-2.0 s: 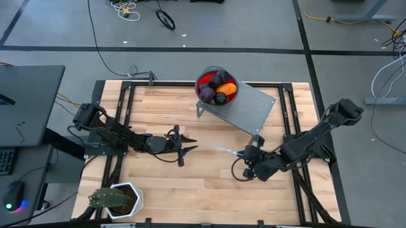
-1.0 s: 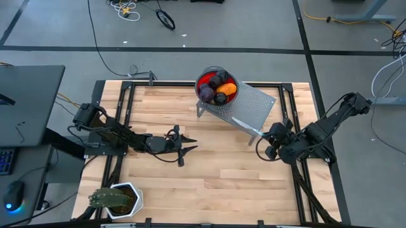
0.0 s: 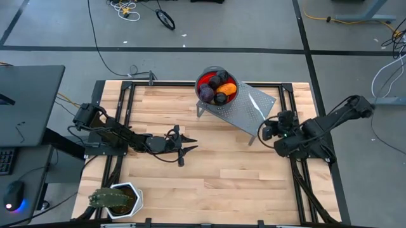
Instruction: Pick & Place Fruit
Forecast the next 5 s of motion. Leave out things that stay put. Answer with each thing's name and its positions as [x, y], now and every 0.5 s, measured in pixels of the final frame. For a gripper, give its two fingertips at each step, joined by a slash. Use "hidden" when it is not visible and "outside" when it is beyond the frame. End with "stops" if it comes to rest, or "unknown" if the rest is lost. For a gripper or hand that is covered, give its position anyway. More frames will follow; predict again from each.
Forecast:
knife with light blue handle: [259, 112] [258, 110] [256, 109] [254, 107] [252, 110] stops
robot's right gripper: [265, 122]/[267, 122] [262, 116]/[264, 116] [257, 115]/[259, 114] [256, 115]/[258, 115] [255, 116]/[259, 115] [255, 118]/[259, 116] [254, 116]/[258, 113] [254, 115]/[255, 109] [258, 110]/[255, 106] [264, 120]/[260, 117] [264, 126]/[259, 124]

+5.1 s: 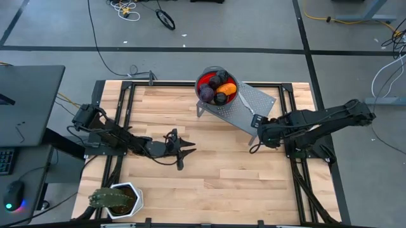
robot's right gripper: [264, 125]/[259, 123] [263, 126]/[258, 125] [258, 127]/[254, 126] [252, 127]/[247, 125] [250, 118]/[248, 113] [255, 120]/[257, 114] [258, 118]/[258, 117] [256, 118]/[256, 118] [255, 116]/[255, 116] [257, 112]/[257, 112] [253, 112]/[253, 112]

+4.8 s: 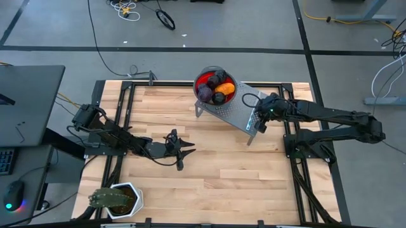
robot's right gripper: [255, 112]/[255, 112] [252, 111]/[252, 111] [254, 110]/[254, 110] [252, 108]/[252, 108] [253, 108]/[253, 108] [251, 109]/[251, 109] [249, 112]/[249, 112] [250, 111]/[250, 111] [249, 120]/[249, 119] [245, 118]/[245, 118] [246, 113]/[246, 112]

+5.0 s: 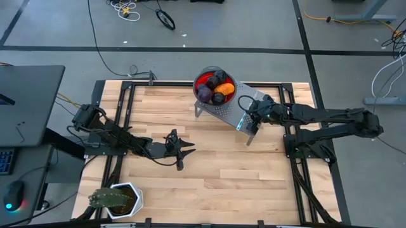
robot's right gripper: [246, 113]/[246, 112] [245, 111]/[245, 111] [244, 107]/[244, 107] [250, 110]/[250, 110] [246, 110]/[246, 110] [245, 108]/[245, 108] [244, 109]/[244, 109] [245, 106]/[245, 106] [246, 105]/[246, 104] stops

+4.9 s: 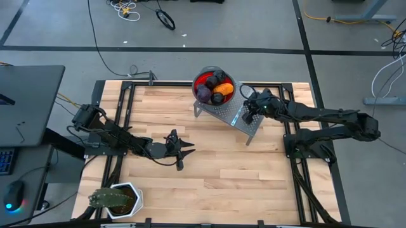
robot's left gripper: [194, 145]/[195, 149] [194, 145]/[195, 149] [194, 145]/[195, 149] [194, 145]/[195, 149] [194, 145]/[195, 149] [194, 145]/[195, 149] [194, 145]/[195, 149] [194, 145]/[195, 149] [195, 144]/[196, 149] [194, 130]/[195, 133] [184, 94]/[184, 94]
robot's right gripper: [245, 103]/[245, 102] [244, 102]/[244, 102] [245, 101]/[245, 101] [244, 103]/[244, 102] [242, 110]/[242, 110] [242, 110]/[242, 110] [241, 109]/[241, 109] [241, 109]/[241, 109] [244, 119]/[245, 119] [251, 124]/[251, 123] [252, 126]/[252, 125]

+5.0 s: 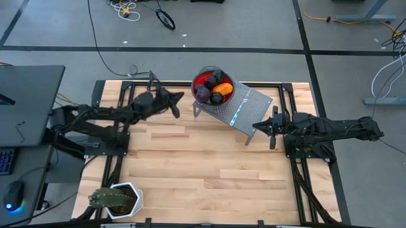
grey and red bowl of fruit: [213, 88] [215, 87] [218, 89] [219, 91] [220, 91] [220, 91] [220, 92] [220, 91] stops
robot's left gripper: [184, 94]/[184, 94] [196, 89]/[196, 89] [200, 94]/[200, 94] [202, 97]/[202, 97] [202, 98]/[202, 98] [202, 98]/[202, 99] [202, 98]/[202, 99] [202, 100]/[202, 100] [203, 102]/[203, 102] [204, 105]/[204, 105] [204, 107]/[204, 107]
robot's right gripper: [252, 126]/[252, 125] [252, 126]/[252, 126] [252, 126]/[252, 126] [252, 122]/[252, 122] [244, 113]/[244, 112] [239, 110]/[241, 107] [237, 104]/[238, 102] [239, 100]/[240, 98] [241, 95]/[242, 93] [246, 89]/[247, 88] [252, 93]/[254, 91]

